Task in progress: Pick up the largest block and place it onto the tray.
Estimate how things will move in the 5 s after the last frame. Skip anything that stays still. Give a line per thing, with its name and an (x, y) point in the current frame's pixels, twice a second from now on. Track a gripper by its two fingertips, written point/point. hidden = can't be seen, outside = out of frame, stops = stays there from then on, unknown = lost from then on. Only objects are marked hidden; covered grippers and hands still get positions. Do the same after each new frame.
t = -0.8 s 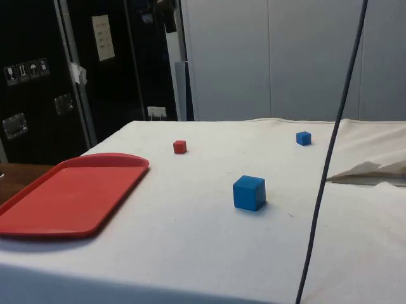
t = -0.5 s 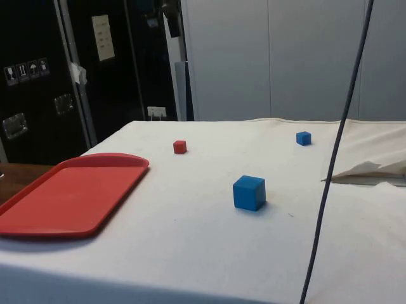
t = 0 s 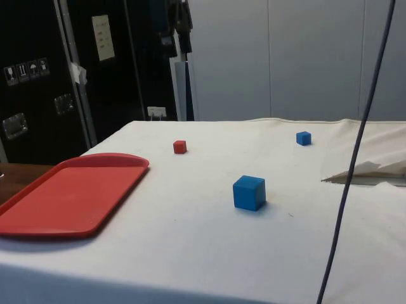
large blue block: (249, 193) (249, 193) (249, 193) (249, 193) (249, 193) (249, 193) (249, 193) (249, 193) (250, 193) (237, 186) (211, 167)
black robot gripper: (171, 56)/(186, 51) (181, 80)/(196, 73) (194, 108)/(209, 97) (207, 136)/(221, 122) (208, 156)/(225, 139) (221, 172)/(238, 155) (237, 186)/(252, 167) (237, 199)/(252, 179) (241, 201)/(252, 183) (228, 193)/(240, 175) (202, 173)/(215, 157)

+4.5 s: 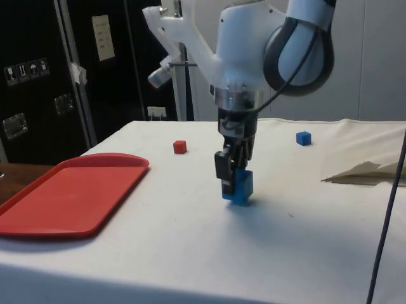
large blue block: (237, 186) (211, 167) (185, 148) (159, 129) (137, 125) (116, 131) (105, 142) (96, 155) (89, 166) (86, 175) (82, 184)
black robot gripper: (228, 193)/(240, 175) (202, 173)/(215, 157) (175, 154)/(190, 139) (148, 135)/(165, 120) (126, 130)/(144, 116) (105, 136)/(124, 122) (94, 148)/(113, 133) (85, 161)/(104, 145) (78, 172)/(97, 156) (74, 180)/(94, 163) (68, 183)/(90, 167)

